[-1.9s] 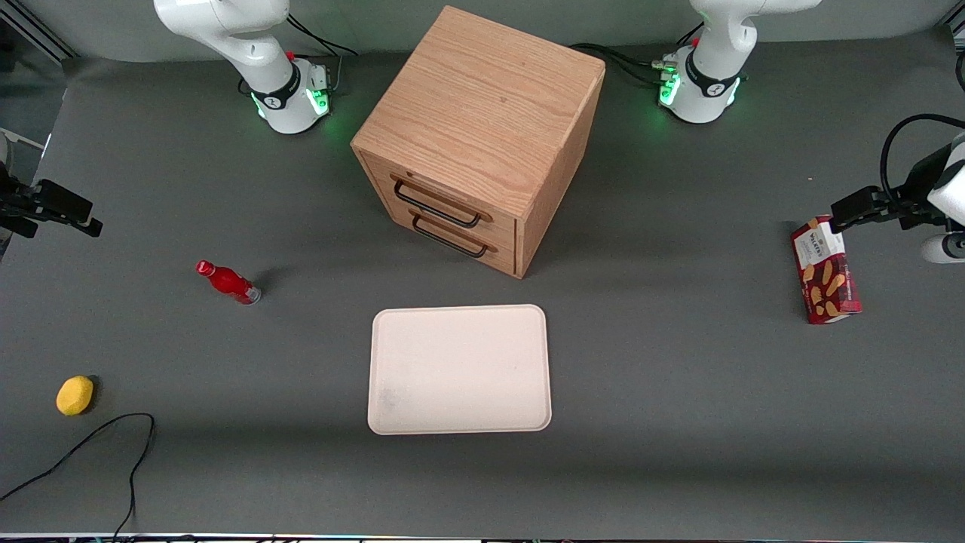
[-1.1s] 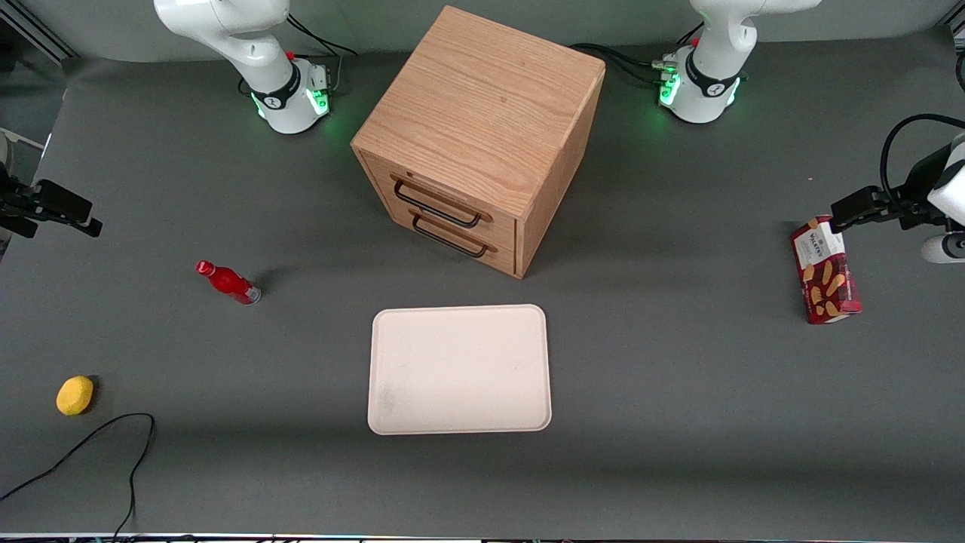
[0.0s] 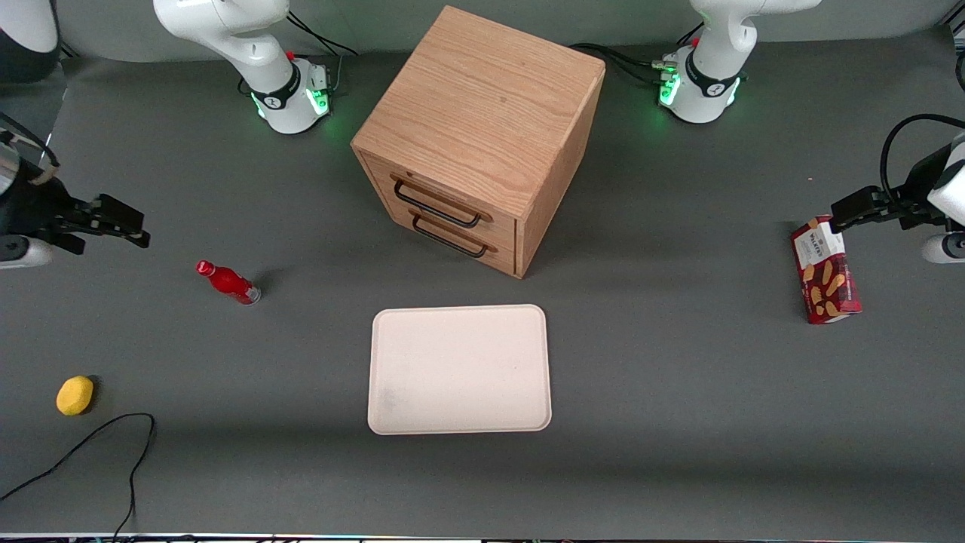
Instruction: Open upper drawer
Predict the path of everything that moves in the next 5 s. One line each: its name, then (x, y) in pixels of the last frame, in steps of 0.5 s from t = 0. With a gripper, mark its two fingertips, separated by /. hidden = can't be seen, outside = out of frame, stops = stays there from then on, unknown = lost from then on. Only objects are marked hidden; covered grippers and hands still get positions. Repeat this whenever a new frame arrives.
gripper: (88, 250)/(148, 244) (148, 275)/(208, 263) (234, 295)/(292, 274) (318, 282)/(371, 252) (346, 262)/(391, 222) (370, 232)/(407, 189) (381, 224)/(412, 177) (384, 225)/(412, 176) (388, 227)/(413, 179) (393, 237)/(416, 191) (405, 242)/(427, 198)

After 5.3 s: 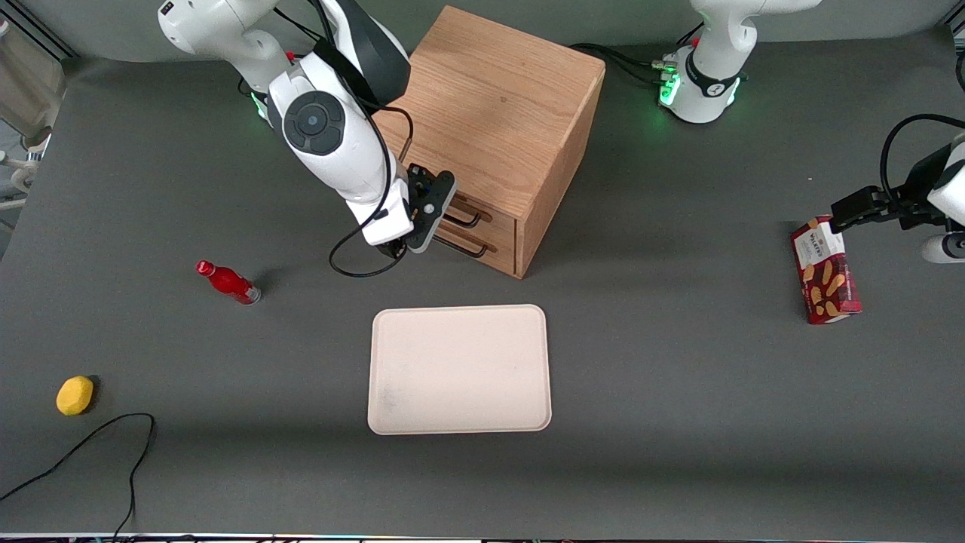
wooden upper drawer with black handle: (464, 151) (464, 151) (464, 151) (464, 151) (464, 151) (464, 151) (459, 162) (453, 173) (447, 183) (442, 193) (438, 201)
gripper: (408, 246)/(430, 203) (411, 252)/(433, 210) (417, 257)/(439, 216) (417, 257)/(439, 216) (416, 256)/(437, 215) (416, 256)/(437, 215) (405, 269)/(427, 228) (394, 278)/(418, 237) (389, 290)/(413, 249) (385, 304)/(408, 262) (380, 314)/(403, 271)

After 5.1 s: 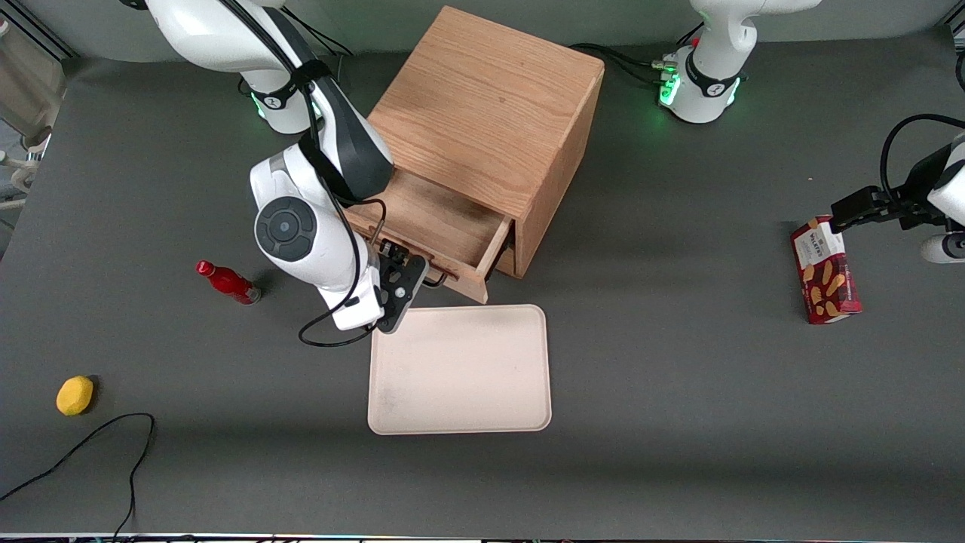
wooden upper drawer with black handle: (437, 202) (430, 215) (425, 224) (421, 232) (416, 241) (412, 249) (409, 255) (406, 261) stops
gripper: (379, 315)/(402, 272) (361, 329)/(385, 286) (361, 337)/(384, 293) (358, 346)/(381, 302) (352, 359)/(375, 314) (343, 369)/(366, 324) (335, 372)/(359, 327) (330, 381)/(355, 336) stops

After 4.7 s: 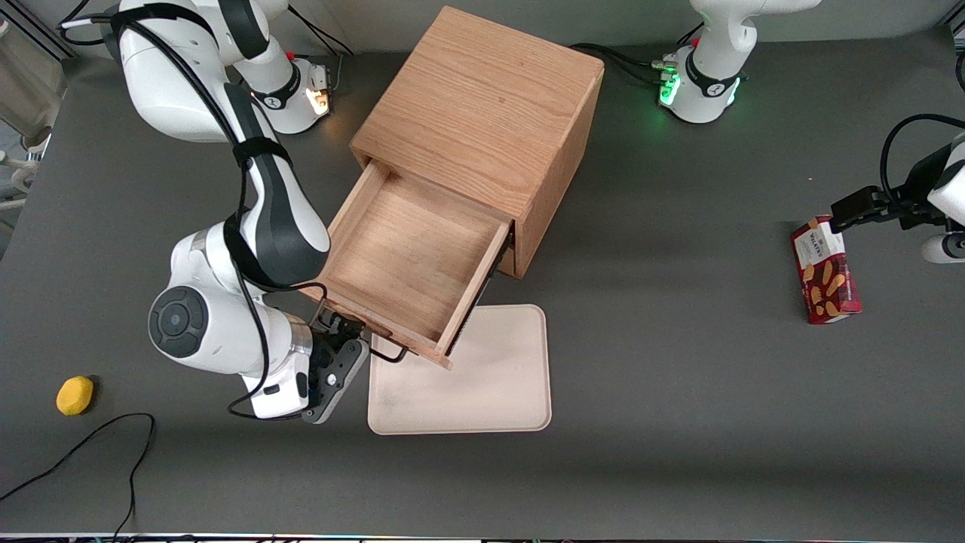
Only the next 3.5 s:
gripper: (334, 388)/(362, 343) (317, 381)/(349, 334) (290, 365)/(326, 317) (212, 340)/(262, 295) (132, 292)/(190, 267) (67, 242)/(123, 231) (41, 231)/(98, 228) (46, 224)/(105, 221)

